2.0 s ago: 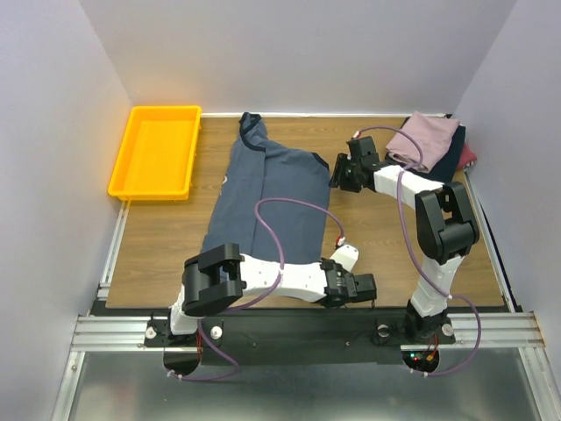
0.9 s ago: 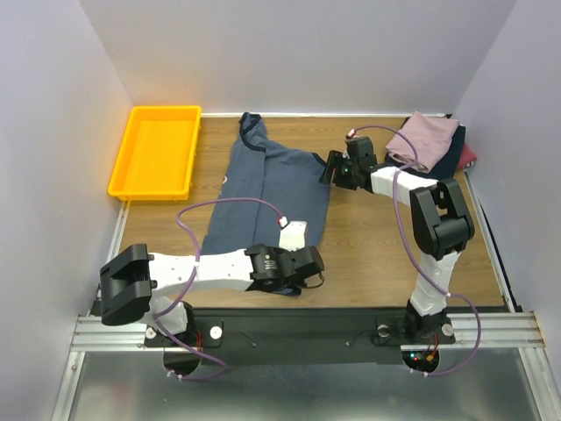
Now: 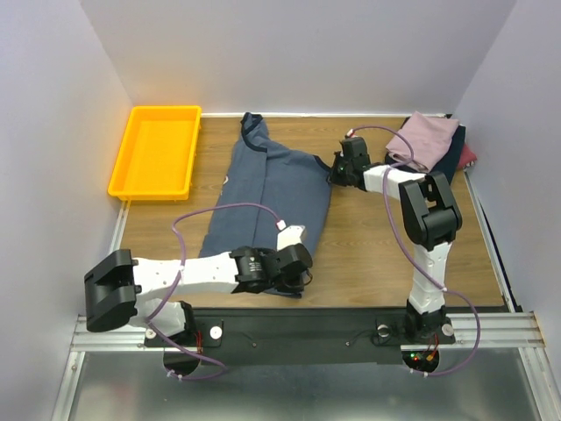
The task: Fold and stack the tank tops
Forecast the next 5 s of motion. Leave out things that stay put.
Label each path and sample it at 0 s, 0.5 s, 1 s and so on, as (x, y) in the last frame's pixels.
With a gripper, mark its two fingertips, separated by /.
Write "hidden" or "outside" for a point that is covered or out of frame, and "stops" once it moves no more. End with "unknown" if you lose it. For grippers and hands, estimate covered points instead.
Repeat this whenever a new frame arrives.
blue tank top: (267, 210) (283, 213) (280, 210) (276, 209) (273, 209) (273, 209) (273, 210) (273, 210) (274, 210) (275, 212) (279, 217)
robot's left gripper: (302, 285)/(302, 285) (312, 288)/(312, 288) (279, 274)/(279, 274) (270, 276)/(270, 276) (258, 279)/(258, 279) (248, 267)/(259, 263) (290, 242)/(292, 242) (288, 252)/(289, 252) (287, 257)/(288, 257) (288, 260)/(289, 260) (288, 268)/(289, 268)
robot's right gripper: (329, 178)/(329, 178) (349, 175)/(349, 175) (328, 159)/(328, 159) (299, 158)/(299, 158) (289, 163)/(290, 163) (278, 154)/(297, 161) (311, 137)/(325, 142) (319, 169)/(329, 172) (319, 165)/(325, 168) (325, 162)/(325, 162) (336, 144)/(336, 144)

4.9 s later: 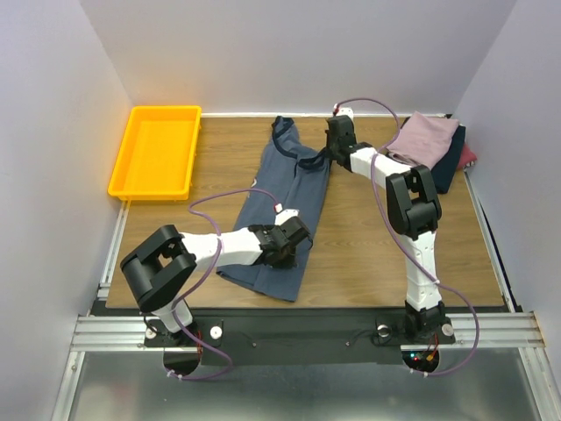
blue tank top: (280, 216) (279, 220) (278, 225) (278, 228) (278, 229) (278, 229) stops
robot's left gripper: (288, 265)/(289, 266) (285, 274)/(286, 274) (284, 279)/(285, 279) (280, 286)/(281, 286) (280, 287)/(281, 287) (280, 287)/(281, 287) (279, 288)/(280, 288) (278, 291)/(278, 291) (277, 295)/(277, 295) (275, 298)/(275, 298) (273, 299)/(274, 300)
robot's right gripper: (335, 149)/(335, 149) (336, 146)/(346, 144) (331, 135)/(354, 132) (330, 159)/(351, 159) (338, 173)/(357, 178) (341, 175)/(353, 180) (345, 181)/(346, 181) (349, 147)/(350, 147) (351, 137)/(354, 136) (356, 143)/(373, 143) (351, 148)/(369, 152)

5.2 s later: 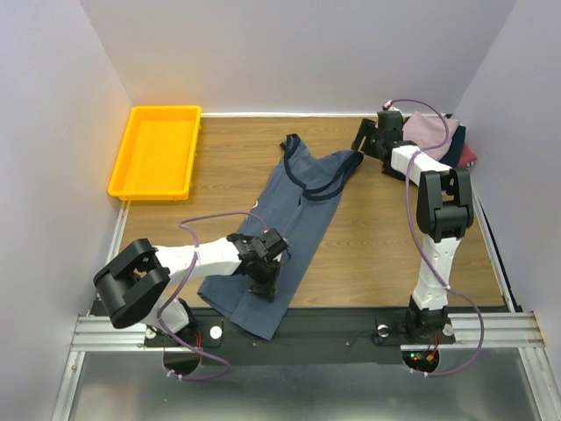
robot's left gripper: (271, 300)/(271, 300) (262, 299)/(262, 300) (249, 292)/(250, 292) (248, 292)/(249, 292) (248, 291)/(249, 291) (248, 291)/(249, 291) (248, 290)/(249, 289) (252, 274)/(253, 274) (266, 234)/(268, 234) (257, 227)/(259, 226) (249, 240)/(250, 240)
robot's right gripper: (353, 144)/(372, 151) (348, 158)/(363, 165) (359, 152)/(360, 152) (366, 153)/(377, 157) (306, 126)/(323, 129) (301, 137)/(305, 138) (317, 140)/(317, 140) (307, 165)/(309, 166) (305, 154)/(316, 156) (296, 131)/(308, 130) (305, 152)/(312, 151)

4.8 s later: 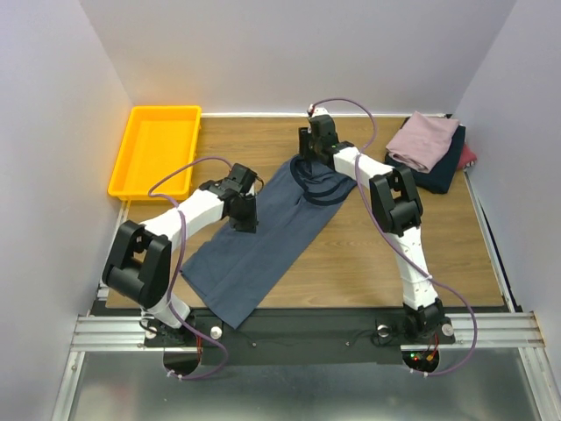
robot's left gripper: (254, 231)/(255, 231) (243, 244)/(244, 244) (243, 242)/(244, 241) (242, 240)/(242, 240) (239, 239)/(240, 238) (236, 238)/(237, 237) (233, 237)/(233, 236) stops
robot's right gripper: (300, 150)/(312, 149) (316, 149)/(317, 149) (329, 143)/(334, 144) (338, 142)/(339, 142) (348, 127)/(357, 132) (336, 143)/(348, 149) (343, 148)/(344, 149) (342, 128)/(349, 130) (342, 129)/(355, 132) (342, 127)/(357, 133) (361, 155)/(370, 160)

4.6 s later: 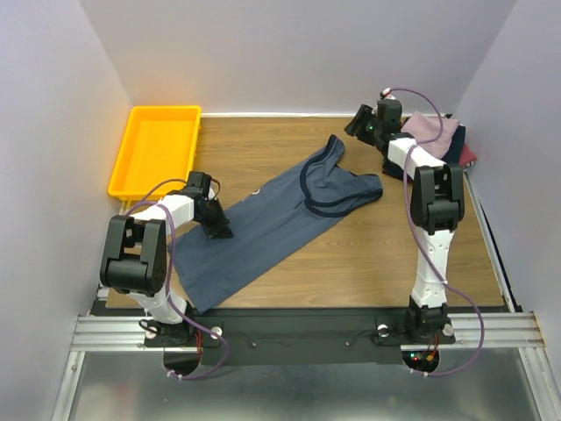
robot's left gripper: (231, 236)/(232, 235) (231, 236)/(232, 235) (231, 236)/(232, 235) (231, 236)/(232, 235) (231, 235)/(232, 234) (219, 223)/(224, 220) (172, 241)/(176, 236) (166, 246)/(171, 239) (165, 239)/(174, 229) (168, 236)/(179, 223) (166, 243)/(176, 229)
robot's right gripper: (345, 128)/(357, 134) (366, 163)/(376, 169) (375, 179)/(389, 186) (385, 184)/(386, 184) (389, 177)/(396, 180) (349, 168)/(369, 173) (244, 259)/(257, 251) (209, 297)/(224, 282) (201, 314)/(214, 296) (208, 295)/(215, 288) (217, 280)/(223, 275)

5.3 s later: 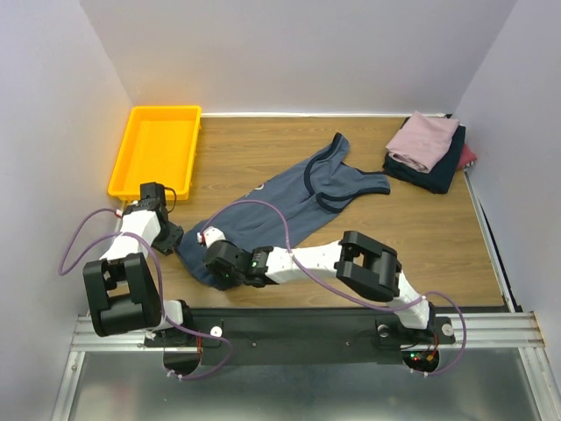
blue tank top: (276, 215) (276, 216) (276, 216) (276, 216) (276, 216) (275, 217) (275, 217) (275, 217) (275, 218) (279, 216) (288, 209)
robot's left gripper: (171, 252)/(178, 243) (177, 245)/(177, 245) (171, 228)/(171, 228) (188, 213)/(188, 213) (182, 218)/(182, 218) (174, 228)/(174, 228) (171, 229)/(171, 229) (172, 235)/(172, 235) (172, 235)/(172, 235) (170, 226)/(170, 226) (205, 196)/(205, 196)
robot's right gripper: (217, 281)/(222, 276) (215, 290)/(220, 286) (207, 297)/(210, 294) (214, 261)/(218, 258) (205, 289)/(212, 283) (194, 286)/(207, 274) (193, 294)/(205, 281) (193, 292)/(202, 282) (201, 286)/(201, 285) (199, 279)/(199, 279) (229, 256)/(229, 256)

